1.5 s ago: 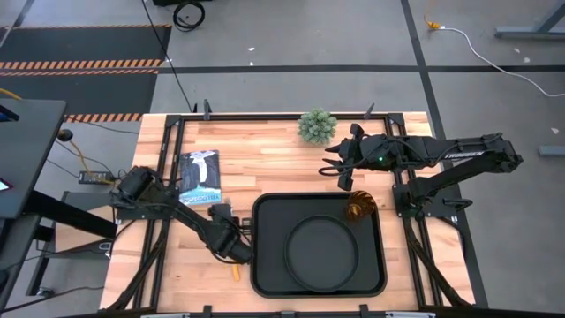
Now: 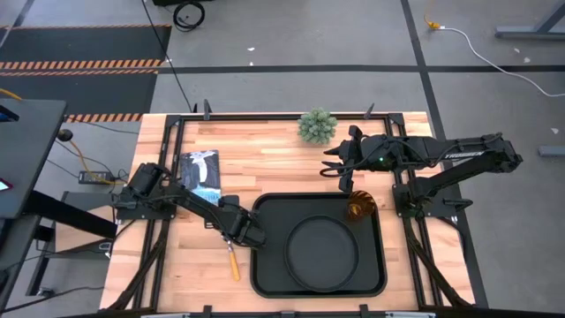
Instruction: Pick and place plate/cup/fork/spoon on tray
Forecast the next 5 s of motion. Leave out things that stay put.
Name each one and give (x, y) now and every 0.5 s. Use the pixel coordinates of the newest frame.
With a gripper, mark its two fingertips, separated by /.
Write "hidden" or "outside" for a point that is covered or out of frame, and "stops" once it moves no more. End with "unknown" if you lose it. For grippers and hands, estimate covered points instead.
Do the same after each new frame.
fork with orange handle: hidden hidden hidden hidden hidden (244, 216) (269, 240) (276, 254) stops
robot's left gripper: (230, 215)/(239, 215) (228, 218)/(237, 218) (232, 217)/(236, 217) (236, 215)/(237, 215) (238, 211)/(239, 211) (249, 213)/(250, 213) (274, 232)/(275, 232) (279, 246)/(280, 246) (278, 244)/(282, 245) (273, 247)/(278, 249) (271, 252)/(275, 256)

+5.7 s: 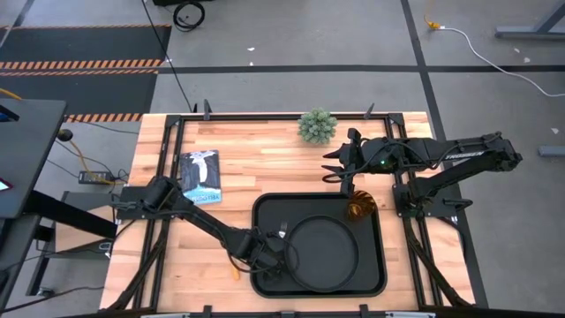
robot's left gripper: (270, 257)/(272, 261) (275, 265)/(274, 269) (274, 268)/(273, 271) (269, 265)/(268, 269) (274, 268)/(273, 271) (279, 266)/(278, 270) (284, 264)/(284, 268) (282, 251)/(282, 254) (280, 245)/(280, 246) (282, 245)/(282, 246) (280, 250)/(280, 251)

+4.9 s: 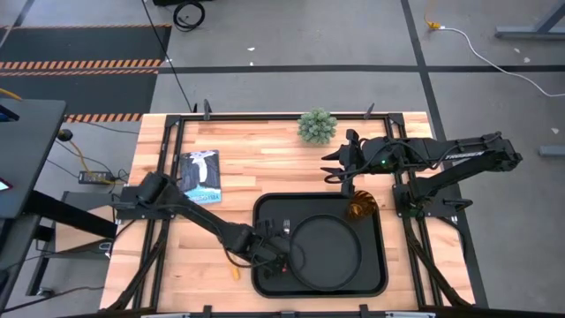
robot's left gripper: (283, 248)/(283, 249) (249, 250)/(250, 251) (223, 252)/(230, 254) (221, 252)/(230, 254) (221, 253)/(230, 255) (222, 255)/(231, 256) (227, 248)/(235, 249) (226, 249)/(234, 250) (228, 253)/(233, 254) (229, 252)/(232, 253) (229, 246)/(232, 247)

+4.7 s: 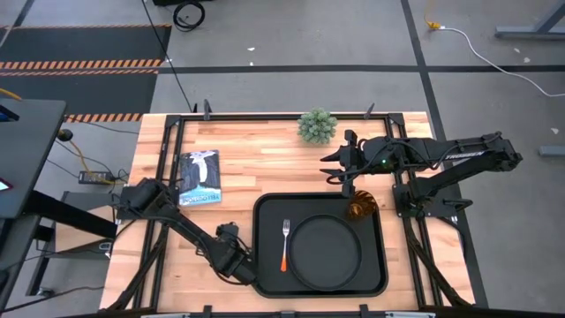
robot's left gripper: (226, 249)/(229, 249) (236, 243)/(239, 244) (275, 243)/(277, 244) (273, 237)/(276, 237) (270, 239)/(274, 240) (265, 244)/(271, 247) (271, 247)/(277, 249) (272, 246)/(278, 249) (263, 233)/(268, 237) (283, 195)/(284, 201) (273, 175)/(273, 179)
robot's right gripper: (320, 171)/(321, 162) (320, 170)/(321, 161) (320, 170)/(321, 161) (320, 171)/(321, 162) (320, 171)/(321, 162) (320, 171)/(321, 162) (320, 171)/(321, 162) (321, 172)/(321, 163) (330, 168)/(331, 159) (327, 172)/(328, 163) (340, 180)/(341, 172)

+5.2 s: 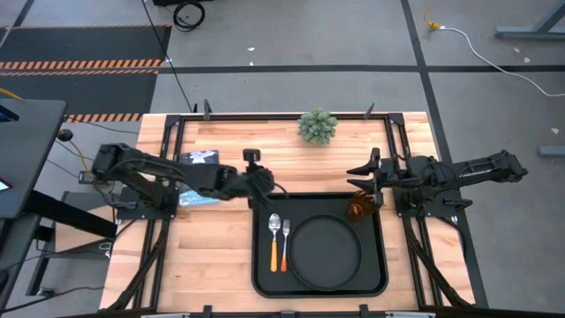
robot's left gripper: (272, 173)/(272, 176) (261, 166)/(261, 167) (235, 168)/(235, 168) (209, 180)/(209, 181) (197, 203)/(197, 203) (202, 214)/(202, 214) stops
robot's right gripper: (346, 180)/(346, 172) (357, 181)/(356, 173) (361, 174)/(361, 170) stops

